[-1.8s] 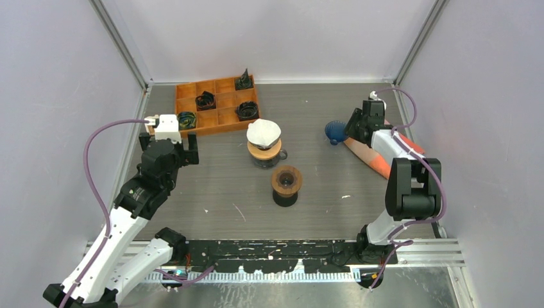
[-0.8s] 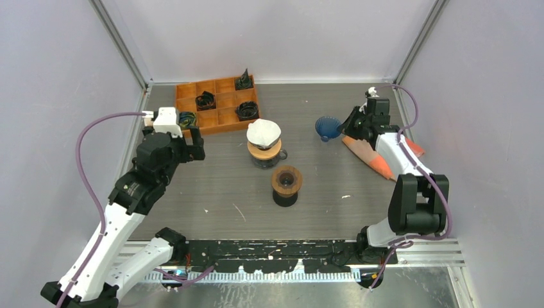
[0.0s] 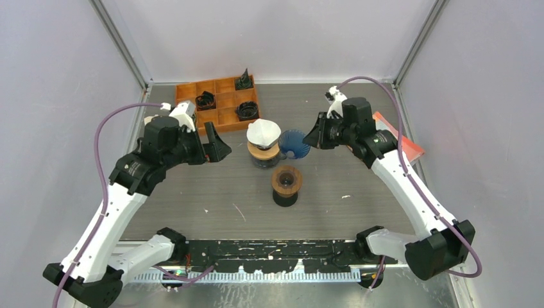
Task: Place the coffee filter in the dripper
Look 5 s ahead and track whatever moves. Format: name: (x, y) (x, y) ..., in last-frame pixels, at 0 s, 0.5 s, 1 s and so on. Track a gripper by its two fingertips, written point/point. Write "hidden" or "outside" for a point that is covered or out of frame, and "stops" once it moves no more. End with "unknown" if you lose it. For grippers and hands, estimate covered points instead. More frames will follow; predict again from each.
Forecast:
blue cone dripper: (294, 145) (291, 159) (288, 172) stops
robot's left gripper: (206, 151)/(230, 148) (225, 160)/(243, 154) (248, 167)/(262, 163) (263, 175)/(272, 173) (272, 174)/(275, 174) (273, 176)/(276, 176) (272, 176)/(276, 176) (260, 169)/(271, 170) (218, 147)/(239, 144) (169, 143)/(193, 134) (149, 139)/(164, 128)
robot's right gripper: (305, 140)/(306, 140) (296, 158)/(297, 158) (297, 165)/(299, 165) (296, 166)/(297, 166) (295, 165)/(296, 165) (294, 166)/(295, 166) (294, 167)/(295, 166) (296, 165)/(301, 164) (296, 150)/(313, 145) (311, 146)/(338, 140) (321, 145)/(349, 140)

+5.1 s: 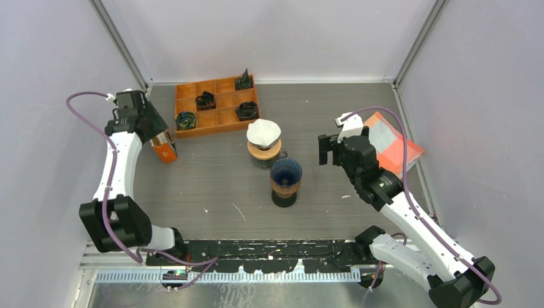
white paper coffee filter: (158, 134) (158, 134) (158, 134) (158, 134) (158, 134) (157, 131) (154, 125) (169, 123) (209, 127) (229, 122) (241, 122)
robot's left gripper: (148, 137)/(163, 128) (150, 126)/(155, 123) (155, 130)/(159, 128) (158, 132)/(161, 130) (160, 131)/(160, 130) (154, 121)/(154, 121) (146, 113)/(146, 113) (164, 116)/(165, 116) (203, 120)/(203, 120) (224, 116)/(224, 116) (240, 119)/(240, 119)
robot's right gripper: (322, 146)/(349, 140) (324, 146)/(352, 141) (324, 146)/(352, 141) (323, 147)/(350, 141) (322, 147)/(349, 141) (321, 147)/(348, 141) (313, 141)/(339, 130) (296, 137)/(318, 122) (266, 146)/(284, 126) (243, 150)/(261, 128) (242, 134)/(262, 116)

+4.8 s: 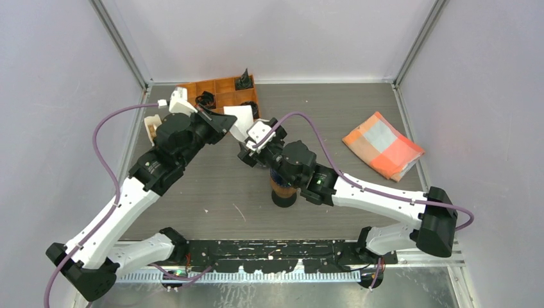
white paper coffee filter: (240, 121) (243, 123) (247, 125) (250, 127) (251, 125) (255, 126) (259, 129) (263, 136) (267, 144) (272, 158) (278, 170)
robot's left gripper: (234, 117)/(235, 117) (244, 118)/(244, 118) (246, 119)/(246, 119) (245, 119)/(247, 118) (232, 118)/(245, 113) (236, 127)/(253, 122) (249, 138)/(264, 132) (249, 147)/(259, 144) (254, 149)/(258, 148) (263, 164)/(265, 164) (267, 178)/(269, 178)
robot's right gripper: (240, 141)/(260, 121) (246, 129)/(264, 115) (250, 129)/(262, 119) (259, 127)/(259, 127) (261, 126)/(262, 126) (268, 126)/(268, 126) (271, 132)/(271, 132) (281, 133)/(281, 133) (280, 141)/(280, 141) (284, 157)/(285, 157) (291, 173)/(291, 173)

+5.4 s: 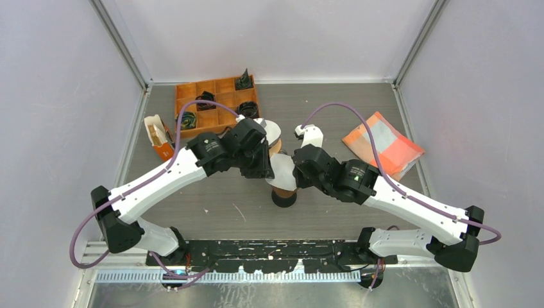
robot's left gripper: (268, 176)/(273, 176) (263, 174)/(273, 174) (263, 174)/(273, 174) (264, 175)/(274, 175) (264, 173)/(274, 173) (263, 172)/(275, 173) (262, 171)/(277, 171) (263, 169)/(279, 170) (262, 171)/(278, 172) (261, 171)/(277, 173) (262, 166)/(280, 168)
robot's right gripper: (295, 172)/(295, 172) (295, 172)/(299, 171) (293, 171)/(300, 169) (292, 168)/(300, 166) (298, 168)/(302, 167) (296, 170)/(304, 168) (299, 165)/(311, 162) (297, 167)/(309, 164) (296, 169)/(306, 166) (296, 166)/(309, 163) (295, 164)/(308, 160)

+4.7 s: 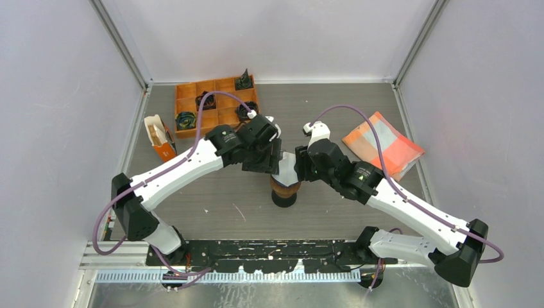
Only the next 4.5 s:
robot's left gripper: (261, 170)/(277, 172) (264, 166)/(283, 167) (266, 163)/(285, 165) (261, 163)/(278, 164) (260, 162)/(278, 163) (260, 161)/(279, 162) (246, 149)/(266, 147) (187, 149)/(212, 141) (156, 160)/(183, 151) (157, 161)/(184, 152)
robot's right gripper: (296, 167)/(308, 163) (295, 164)/(309, 160) (294, 165)/(308, 161) (297, 167)/(311, 163) (297, 167)/(311, 163) (294, 167)/(310, 162) (296, 159)/(319, 152) (329, 142)/(359, 142) (348, 144)/(379, 149) (349, 141)/(380, 146)

